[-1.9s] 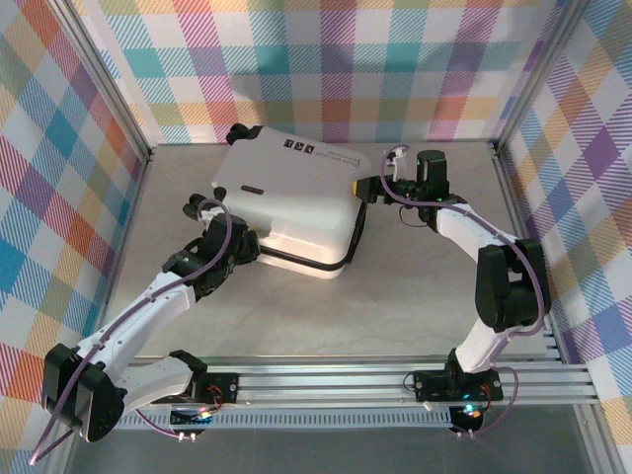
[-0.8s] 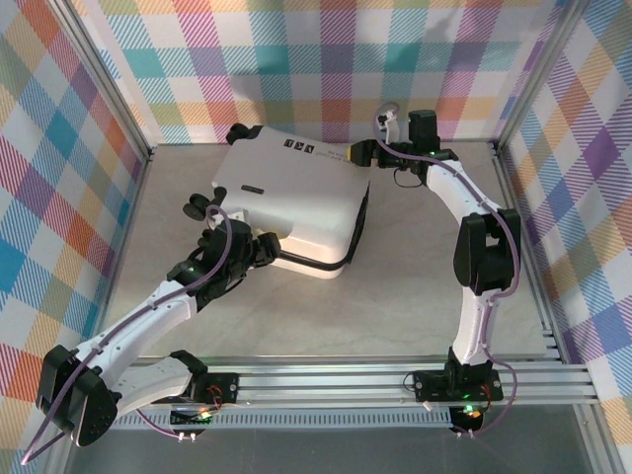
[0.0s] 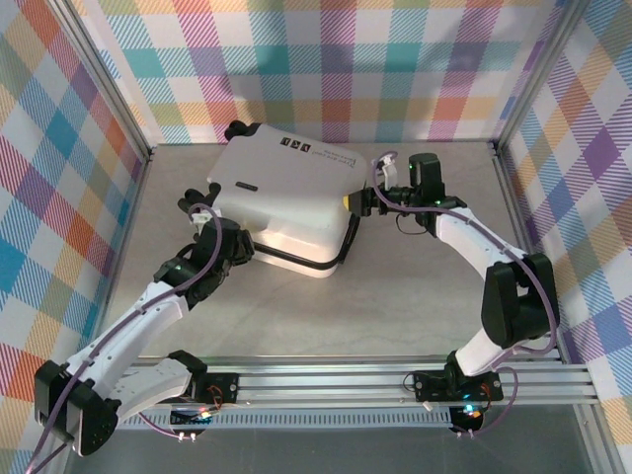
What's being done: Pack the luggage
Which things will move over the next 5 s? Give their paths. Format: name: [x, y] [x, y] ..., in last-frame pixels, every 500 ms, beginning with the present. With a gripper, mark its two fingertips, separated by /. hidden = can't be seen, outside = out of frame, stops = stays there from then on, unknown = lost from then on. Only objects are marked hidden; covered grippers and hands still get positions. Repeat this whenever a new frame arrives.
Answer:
small white wheeled suitcase: [284, 199] [284, 199] [284, 199] [284, 200] [274, 207] [276, 208] [285, 205] [295, 201] stops
left gripper: [255, 236]/[251, 233] [237, 235]/[233, 232] [231, 231]/[227, 228] [224, 227]/[220, 224] [217, 221]/[212, 218] [228, 217]/[216, 211] [251, 216]/[227, 203] [274, 214]/[238, 195] [286, 215]/[244, 193] [289, 218]/[248, 195] [293, 220]/[252, 198]
right gripper: [343, 202]/[359, 182] [346, 163]/[366, 153] [341, 158]/[361, 149] [344, 164]/[363, 154] [338, 213]/[356, 196] [336, 244]/[352, 225] [336, 262]/[352, 245] [336, 279]/[352, 266] [335, 282]/[349, 271] [334, 274]/[344, 267] [333, 266]/[339, 262]

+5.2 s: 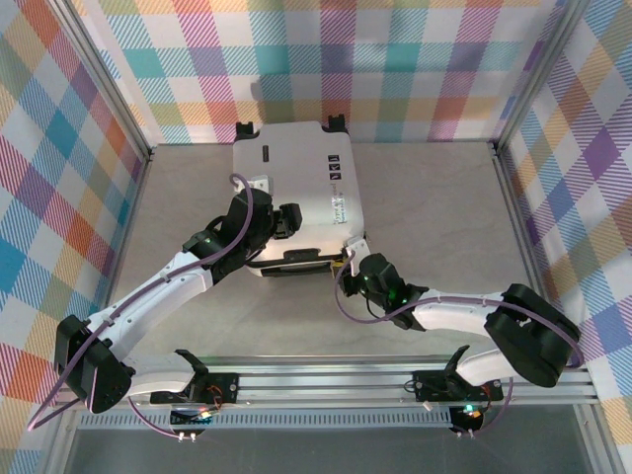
right gripper: [333, 263]/[337, 261] [329, 276]/[334, 270] [325, 273]/[331, 267] [326, 266]/[331, 262] [334, 263]/[338, 261] [338, 265]/[341, 262] [328, 268]/[335, 263] [328, 264]/[333, 259] [333, 261]/[337, 258] stops

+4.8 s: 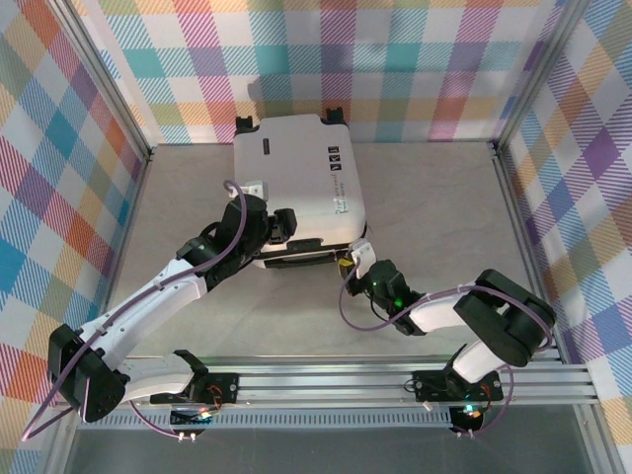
small white wheeled suitcase: [299, 191] [299, 190] [297, 187] [298, 186] [299, 185] [297, 188] [292, 194] [288, 200] stops
left gripper: [290, 226]/[250, 203] [292, 225]/[252, 201] [295, 226]/[256, 201] [300, 226]/[261, 201] [304, 225]/[266, 201] [320, 225]/[284, 200] [343, 225]/[310, 199] [367, 225]/[336, 198] [384, 230]/[354, 201] [376, 234]/[346, 207] [371, 234]/[342, 207]
right gripper: [338, 259]/[342, 257] [330, 262]/[335, 259] [325, 256]/[329, 254] [332, 252]/[336, 250] [339, 248]/[343, 246] [340, 251]/[344, 249] [337, 259]/[341, 257] [334, 268]/[338, 266] [338, 272]/[342, 270] [355, 260]/[359, 258] [341, 278]/[346, 275]

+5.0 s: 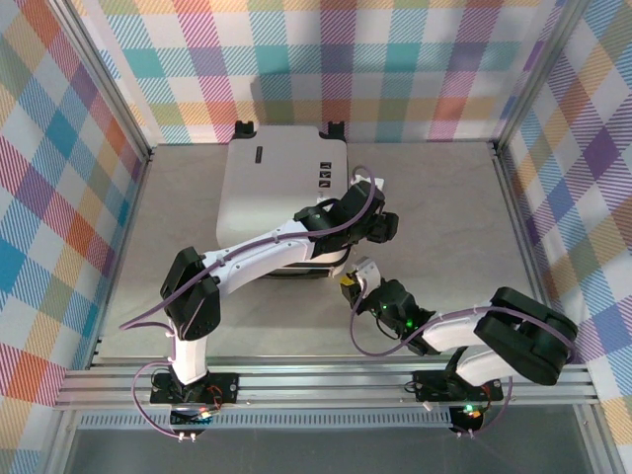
small white wheeled suitcase: [285, 201] [285, 201] [284, 200] [287, 198] [290, 197] [290, 196] [290, 195] [292, 193] stops
left gripper: [371, 234]/[342, 207] [371, 234]/[342, 207] [371, 234]/[342, 208] [371, 234]/[341, 208] [370, 232]/[339, 204] [361, 226]/[328, 199] [349, 221]/[314, 195] [341, 217]/[306, 192] [336, 216]/[300, 190] [355, 209]/[323, 183] [380, 210]/[351, 184]
right gripper: [341, 278]/[346, 275] [328, 275]/[333, 271] [327, 269]/[331, 266] [335, 266]/[339, 263] [342, 263]/[346, 260] [345, 262]/[349, 259] [348, 260]/[352, 257] [353, 256]/[357, 253] [360, 249]/[364, 246] stops

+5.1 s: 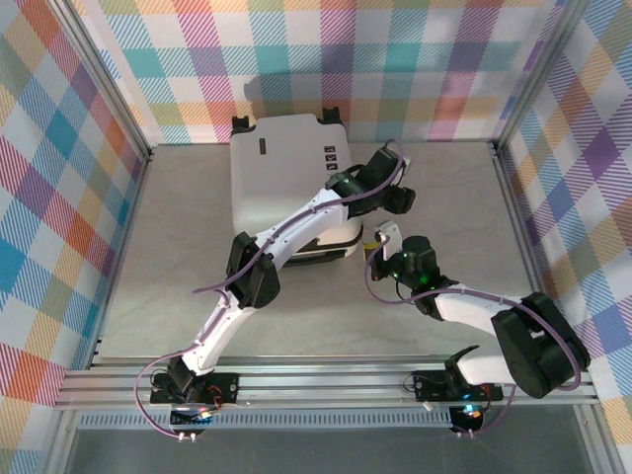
small white wheeled suitcase: [294, 190] [288, 191] [283, 188] [275, 193] [267, 198] [262, 198] [262, 190] [264, 188] [267, 188] [268, 188] [275, 185]
left gripper: [385, 210]/[355, 185] [374, 217]/[346, 193] [369, 217]/[341, 194] [361, 225]/[331, 200] [352, 231]/[322, 205] [347, 232]/[315, 205] [343, 229]/[312, 203] [304, 215]/[269, 195] [255, 199]/[217, 185] [235, 195]/[194, 183] [241, 193]/[201, 181]
right gripper: [363, 246]/[367, 243] [357, 248]/[360, 245] [353, 244]/[357, 241] [342, 254]/[346, 251] [332, 260]/[336, 257] [331, 253]/[335, 250] [330, 244]/[334, 241] [335, 223]/[348, 219] [342, 199]/[366, 195] [323, 191]/[347, 180] [314, 192]/[338, 180]

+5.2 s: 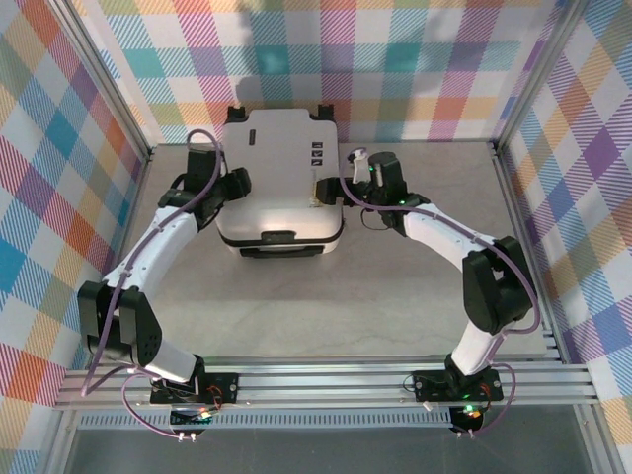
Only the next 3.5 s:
small white wheeled suitcase: [279, 183] [319, 183] [335, 184] stops
left gripper: [246, 192]/[206, 179] [285, 197]/[249, 181] [269, 198]/[227, 182] [235, 217]/[185, 212] [231, 238]/[181, 238] [238, 247]/[190, 243] [240, 242]/[191, 237] [240, 242]/[191, 237]
right gripper: [315, 192]/[340, 179] [355, 194]/[381, 183] [398, 198]/[429, 189] [426, 218]/[461, 208] [430, 233]/[463, 226] [421, 238]/[452, 233] [406, 238]/[437, 231] [406, 238]/[437, 231]

